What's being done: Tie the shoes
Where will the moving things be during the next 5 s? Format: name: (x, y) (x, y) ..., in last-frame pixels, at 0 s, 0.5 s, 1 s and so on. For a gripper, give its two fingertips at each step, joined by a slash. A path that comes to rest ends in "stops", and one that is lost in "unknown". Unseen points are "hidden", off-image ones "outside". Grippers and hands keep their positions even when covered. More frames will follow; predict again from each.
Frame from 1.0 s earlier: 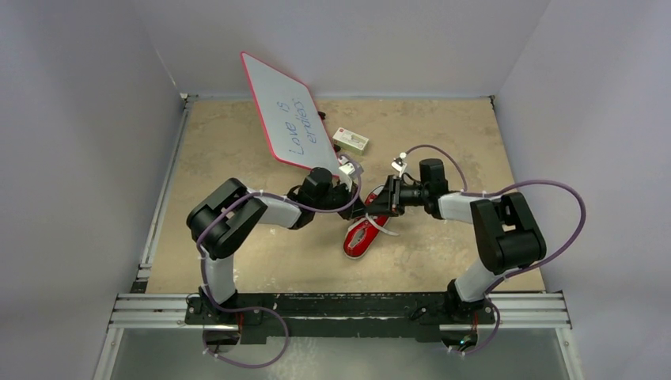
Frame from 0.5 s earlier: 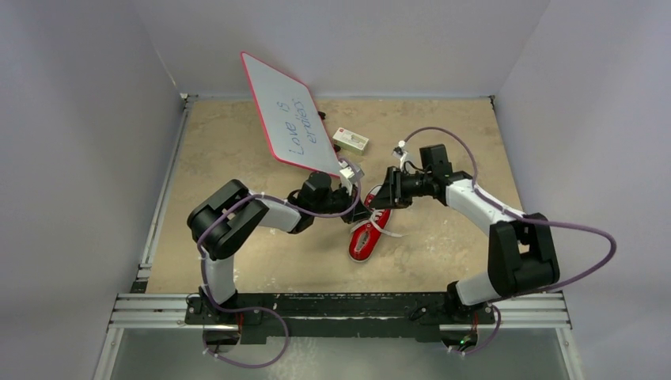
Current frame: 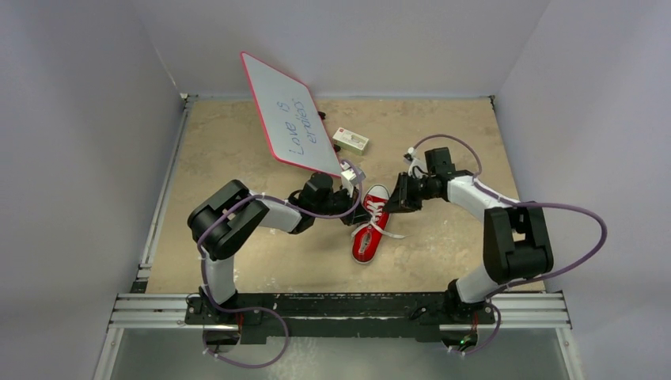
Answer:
robot's left gripper: (373, 218)/(374, 218) (374, 217)/(375, 217) (375, 216)/(375, 217) (374, 215)/(374, 216) (373, 216)/(374, 216) (366, 212)/(371, 216) (350, 207)/(360, 214) (354, 219)/(355, 219) (348, 224)/(349, 225) (343, 232)/(344, 233) (337, 237)/(338, 237)
robot's right gripper: (383, 210)/(384, 210) (375, 217)/(376, 217) (372, 218)/(374, 218) (371, 216)/(374, 217) (371, 217)/(371, 217) (374, 216)/(374, 216) (376, 219)/(376, 219) (378, 219)/(378, 219) (392, 214)/(392, 214) (398, 217)/(398, 217) (409, 214)/(409, 214)

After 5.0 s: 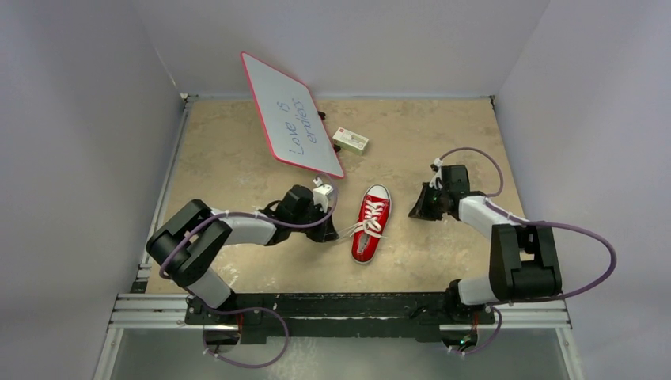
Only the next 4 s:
robot's right gripper: (409, 214)/(409, 214) (390, 202)/(401, 204) (371, 227)/(391, 225) (380, 226)/(395, 206) (384, 234)/(387, 214) (378, 219)/(378, 217) (386, 216)/(386, 216) (387, 216)/(387, 216) (390, 219)/(404, 196)

